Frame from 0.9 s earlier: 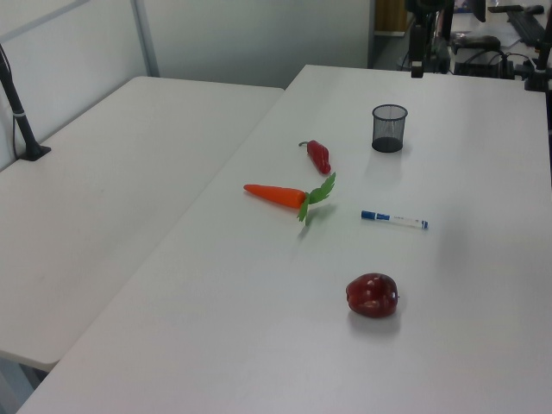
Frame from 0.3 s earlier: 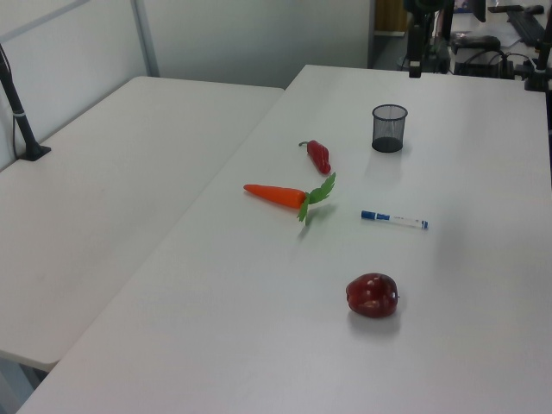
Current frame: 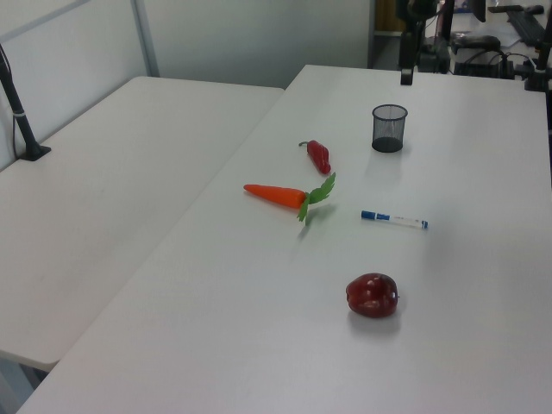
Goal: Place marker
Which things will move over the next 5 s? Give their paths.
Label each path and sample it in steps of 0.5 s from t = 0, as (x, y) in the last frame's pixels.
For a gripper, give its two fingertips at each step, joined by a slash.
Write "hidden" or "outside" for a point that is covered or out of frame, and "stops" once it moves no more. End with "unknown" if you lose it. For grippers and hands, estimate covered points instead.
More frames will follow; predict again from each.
blue and white marker: (394, 220) (394, 220) (394, 220) (394, 220) (394, 220) (395, 219) (401, 208) (409, 158) (421, 116) (424, 81) (405, 61)
gripper: (413, 66)/(406, 84) (388, 111)/(380, 132) (377, 164)/(370, 185) (373, 192)/(367, 215) (372, 210)/(369, 223) (372, 215)/(371, 220) (376, 207)/(375, 212) (384, 155)/(383, 159) (391, 110)/(390, 113) (406, 74)/(404, 77) (388, 48)/(384, 50)

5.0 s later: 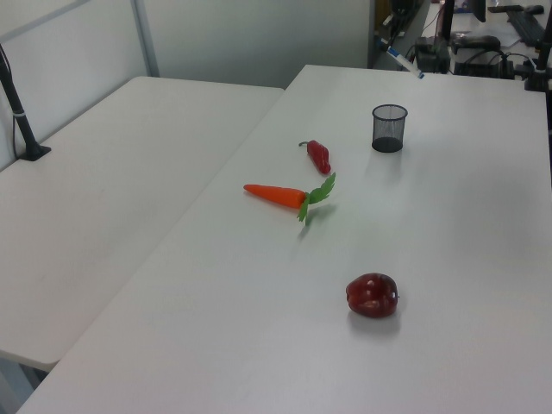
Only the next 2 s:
blue and white marker: (402, 59) (384, 83) (383, 103) (386, 122) (386, 122)
gripper: (386, 48)/(383, 50) (369, 66)/(366, 69) (368, 89)/(364, 92) (373, 84)/(360, 95) (359, 85)/(345, 101)

